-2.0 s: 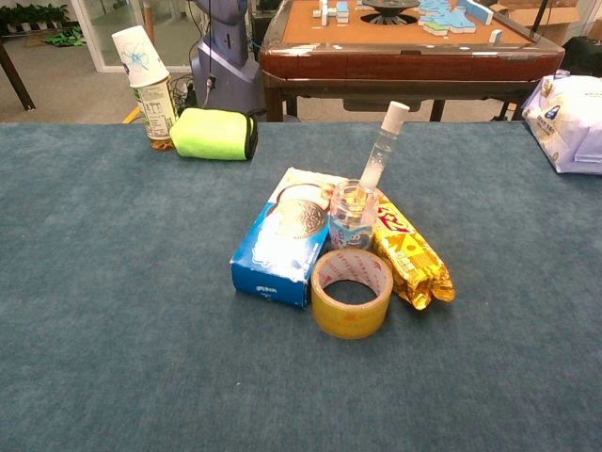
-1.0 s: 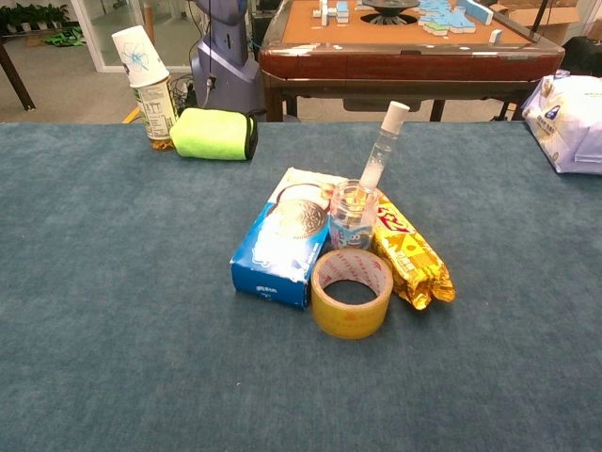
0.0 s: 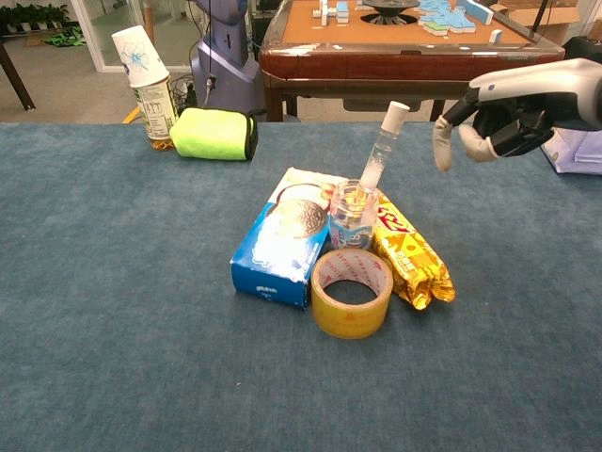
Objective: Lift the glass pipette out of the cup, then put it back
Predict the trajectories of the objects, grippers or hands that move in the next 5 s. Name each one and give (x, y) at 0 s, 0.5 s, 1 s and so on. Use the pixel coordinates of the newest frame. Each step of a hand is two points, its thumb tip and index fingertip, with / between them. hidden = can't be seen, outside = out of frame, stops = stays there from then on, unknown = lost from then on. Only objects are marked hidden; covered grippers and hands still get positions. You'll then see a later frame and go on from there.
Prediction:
glass pipette with white cap: (373, 169) (371, 169) (357, 167) (343, 168) (335, 172) (337, 171) stops
five-fingered robot hand: (463, 128)/(444, 169) (423, 144)/(405, 183) (398, 140)/(377, 178) (379, 138)/(357, 175) (380, 146)/(363, 165) (409, 158)/(402, 134) (373, 168)/(372, 138) (341, 178)/(341, 150) (333, 182)/(335, 153) (331, 177)/(335, 158) (334, 172)/(338, 160)

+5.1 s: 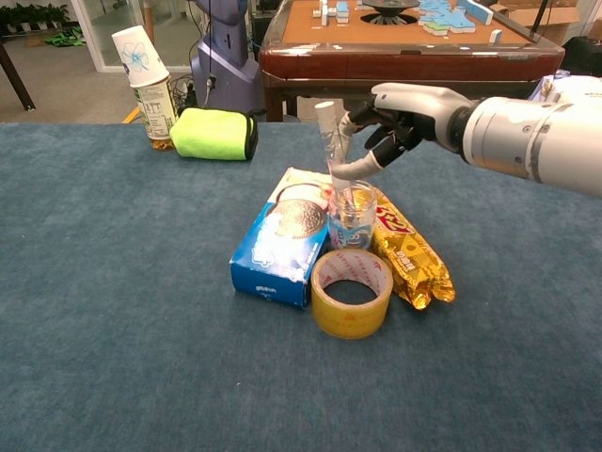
glass pipette with white cap: (339, 167) (340, 150) (372, 78) (441, 84) (484, 103) (507, 125) (488, 101) (505, 117) (508, 127) (506, 119) (510, 129)
five-fingered robot hand: (334, 171)/(339, 160) (335, 153)/(339, 140) (371, 65)/(358, 40) (441, 73)/(424, 49) (483, 97)/(468, 76) (508, 122)/(492, 98) (498, 89)/(477, 75) (507, 111)/(490, 95) (507, 121)/(495, 103) (507, 114)/(493, 95) (511, 124)/(499, 106)

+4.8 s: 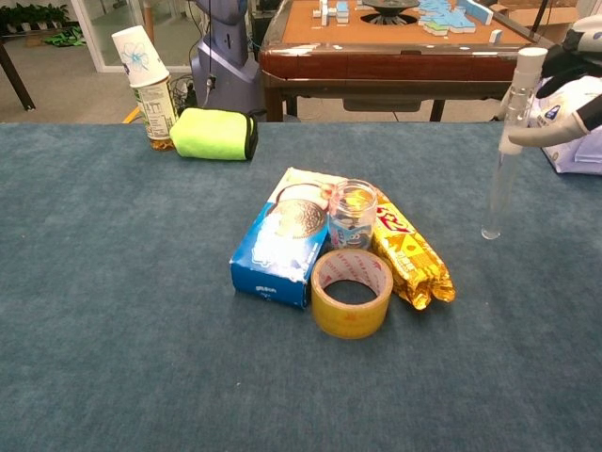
glass pipette with white cap: (512, 142) (507, 110) (524, 135) (466, 77) (409, 66) (369, 89) (358, 126) (356, 162) (357, 169) (355, 176) (340, 178)
five-fingered robot hand: (512, 137)/(499, 118) (509, 105)/(497, 88) (524, 129)/(515, 115) (472, 60)/(459, 47) (413, 46)/(404, 34) (371, 71)/(368, 59) (357, 118)/(359, 105) (353, 162)/(357, 151) (356, 175)/(361, 161) (356, 189)/(364, 167) (381, 178)/(375, 137)

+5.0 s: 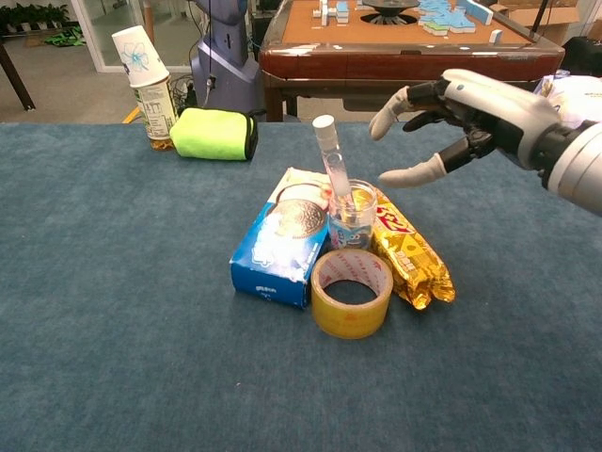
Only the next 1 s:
five-fingered robot hand: (381, 178)/(375, 137) (517, 178)/(503, 126) outside

